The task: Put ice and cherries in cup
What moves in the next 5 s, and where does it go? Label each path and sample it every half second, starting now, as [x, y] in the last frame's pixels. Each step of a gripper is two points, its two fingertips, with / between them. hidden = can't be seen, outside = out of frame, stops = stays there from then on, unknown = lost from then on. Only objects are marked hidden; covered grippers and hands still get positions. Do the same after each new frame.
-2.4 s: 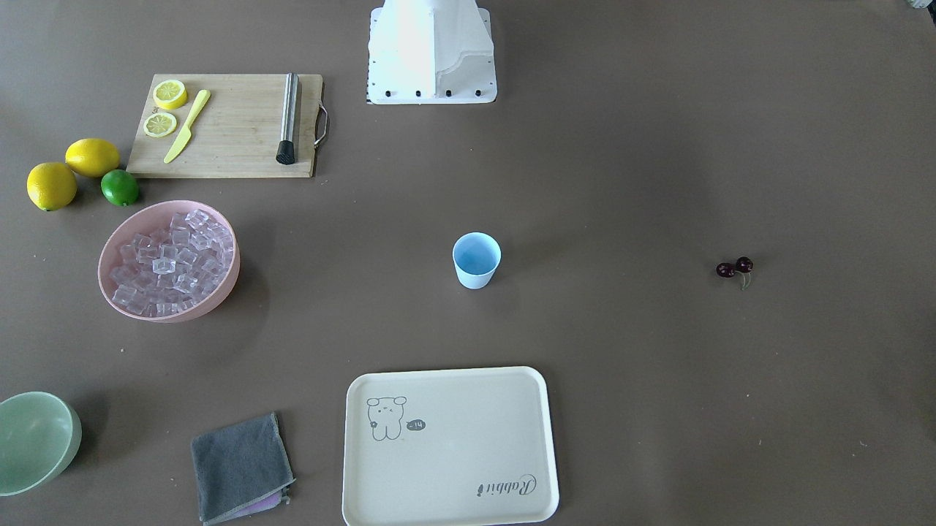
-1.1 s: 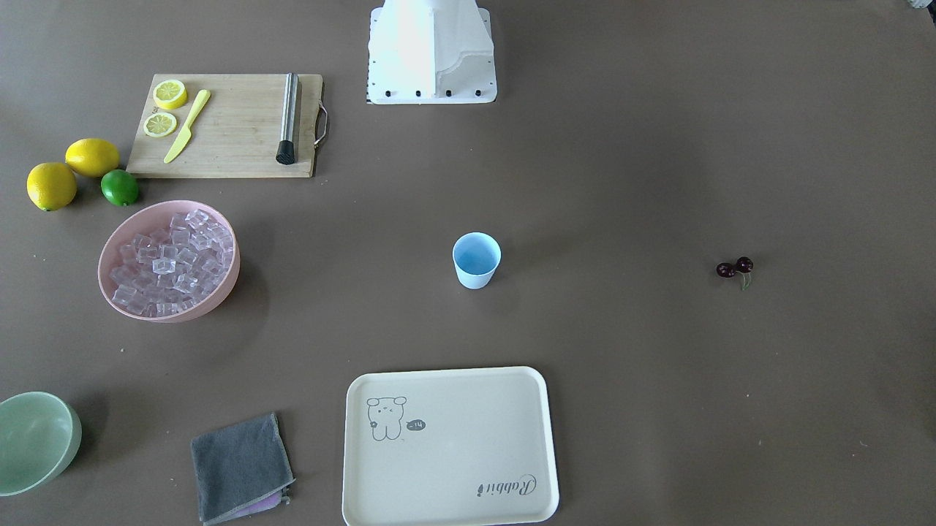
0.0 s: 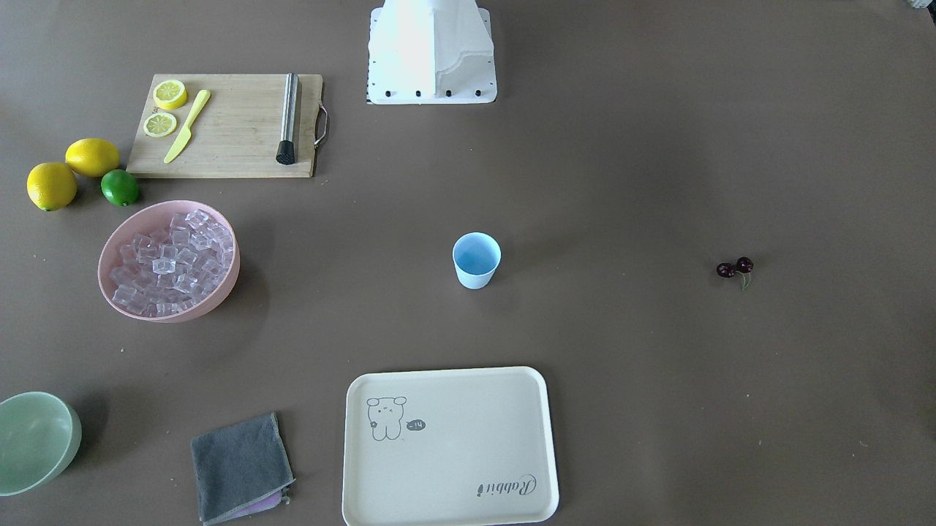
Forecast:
clear ice cube: [164, 266] [164, 266] [164, 266] [164, 266] [164, 266] [165, 267] [168, 267] [173, 266] [171, 267] [183, 264] [203, 260]
robot's right gripper: outside [41, 246]/outside [164, 239]/[100, 255] [209, 238]/[148, 252] [209, 251]/[149, 263] [201, 263]/[142, 276] [199, 264]/[144, 276] [188, 265]/[169, 269] [183, 266]/[165, 269] stops

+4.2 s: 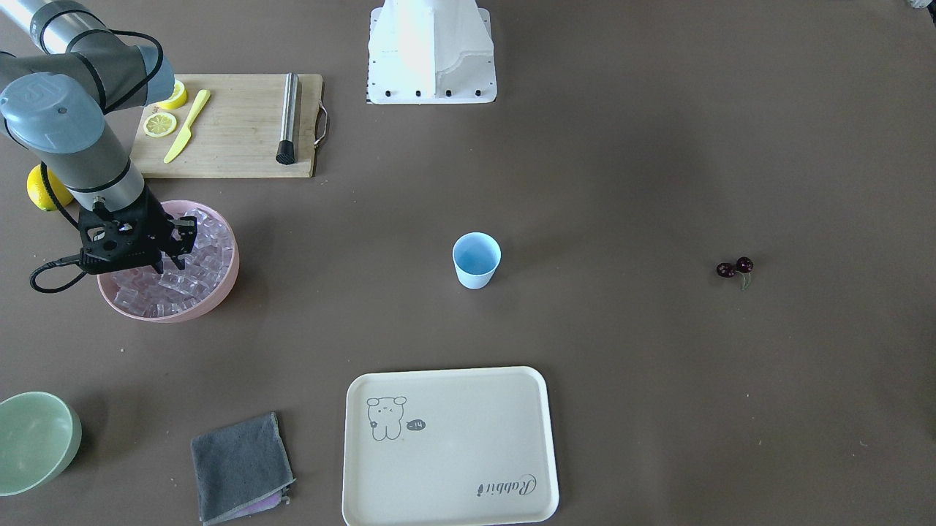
clear ice cube: [170, 267] [189, 263] [209, 258] [296, 247] [411, 233] [447, 238] [473, 246] [474, 259] [475, 269] stops
robot's right gripper: [183, 267]/[165, 270] [174, 265]/[156, 268] [200, 262]/[181, 265] [316, 243]/[298, 247] [423, 233]/[406, 238] [471, 246]/[456, 252] [489, 245]/[474, 251] [505, 237]/[465, 254] [482, 235]/[427, 258] [338, 246]/[282, 268] [206, 236]/[148, 254]

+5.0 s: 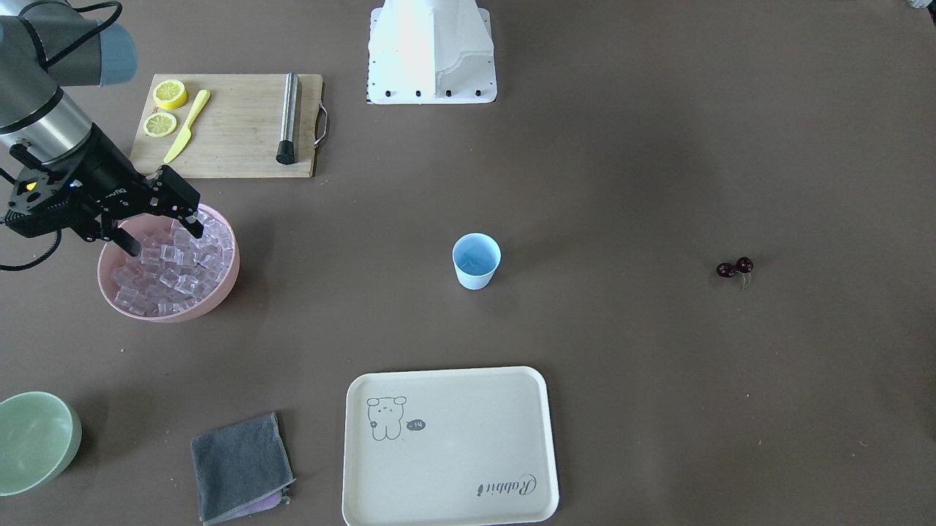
clear ice cube: [170, 253] [170, 253] [170, 253] [170, 253] [170, 253] [170, 253] [170, 253] [216, 248] [263, 243] [314, 238] [390, 240]
robot's right gripper: [203, 236]/[144, 253] [145, 240]/[86, 248] [173, 245]/[115, 252] [190, 246]/[143, 252] [190, 245]/[150, 250] [190, 247]/[153, 251] [186, 249]/[164, 252] [175, 249]/[160, 250] [221, 251]/[206, 253] [329, 229]/[314, 233] [411, 218]/[397, 222]

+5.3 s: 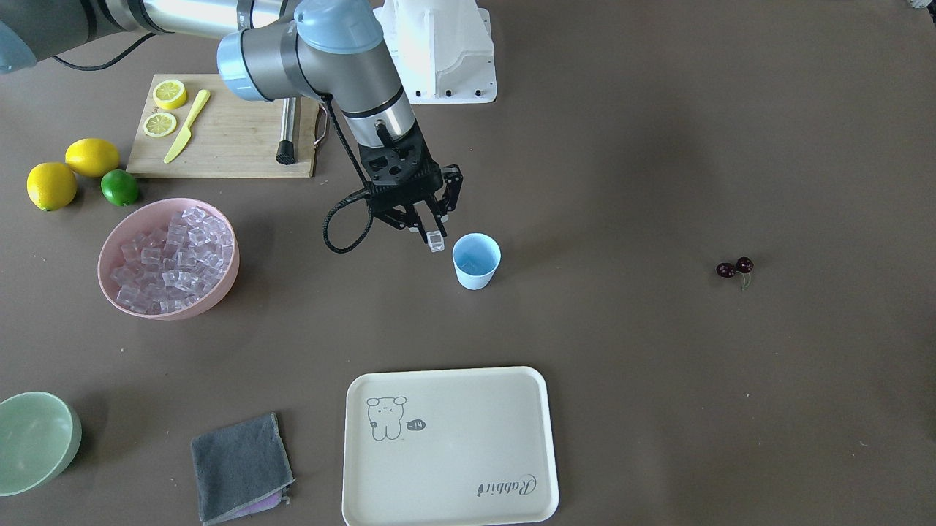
clear ice cube: [436, 241] [456, 243] [471, 246] [473, 255] [474, 263] stops
robot's right gripper: [445, 238]/[431, 242] [472, 246]/[459, 251] [484, 239]/[466, 247] [493, 222]/[440, 246] [368, 232]/[312, 256] [249, 233]/[189, 249] [181, 249]/[119, 255] [187, 259]/[127, 263] [198, 259]/[144, 262] [206, 257]/[159, 260] [202, 259]/[172, 261]

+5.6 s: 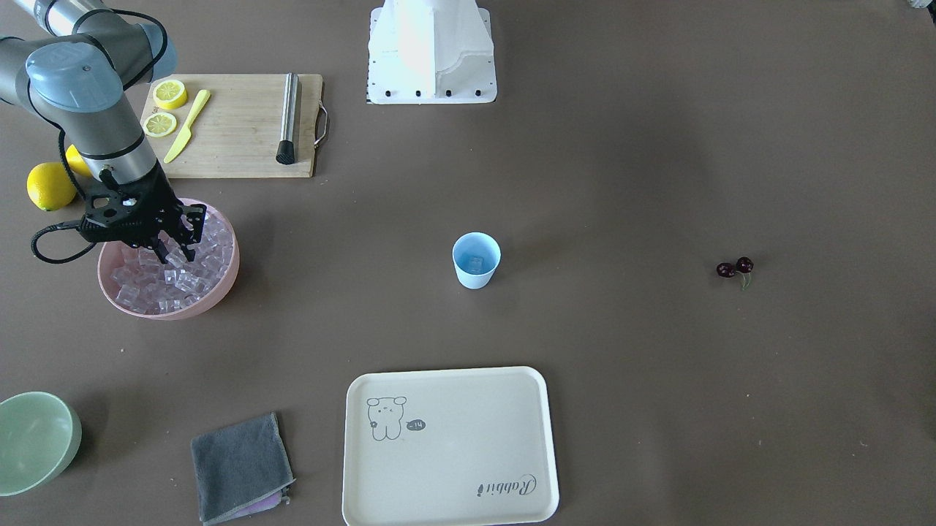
clear ice cube: [175, 259] [172, 255] [242, 251] [345, 239] [426, 234] [451, 249] [476, 264] stops
robot's left gripper: outside outside outside outside outside outside outside outside outside [907, 249]/[845, 240] [869, 266]/[810, 257]
robot's right gripper: [192, 260]/[170, 262] [182, 257]/[159, 259] [257, 253]/[234, 259] [373, 241]/[350, 249] [451, 234]/[430, 243] [492, 256]/[472, 266] [502, 250]/[472, 265] [497, 241]/[445, 269] [374, 280]/[314, 306] [156, 308]/[89, 329] outside

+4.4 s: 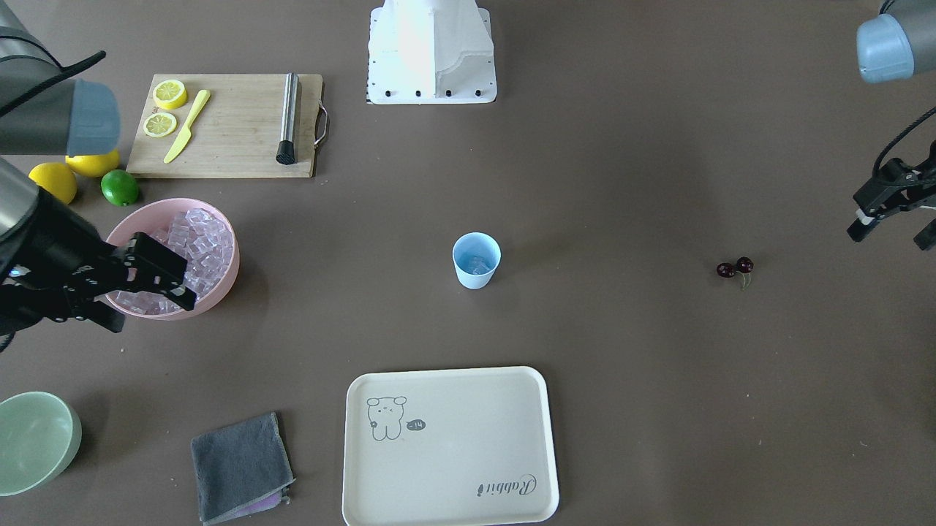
pair of dark red cherries: [734, 269] [734, 269] [734, 269] [734, 269] [734, 269] [734, 269] [733, 269] [727, 271] [721, 272] [689, 269] [616, 259]
robot's left gripper: [916, 247]/[854, 238] [870, 264]/[811, 255] [851, 273]/[795, 261] [795, 275]/[743, 260] [759, 277]/[712, 261] [759, 278]/[715, 262] [752, 275]/[712, 260] [733, 272]/[716, 266] [734, 273]/[720, 268] [715, 276]/[700, 269] [645, 261]/[629, 253]
robot's right gripper: [184, 306]/[118, 326] outside outside outside outside outside outside outside outside outside outside

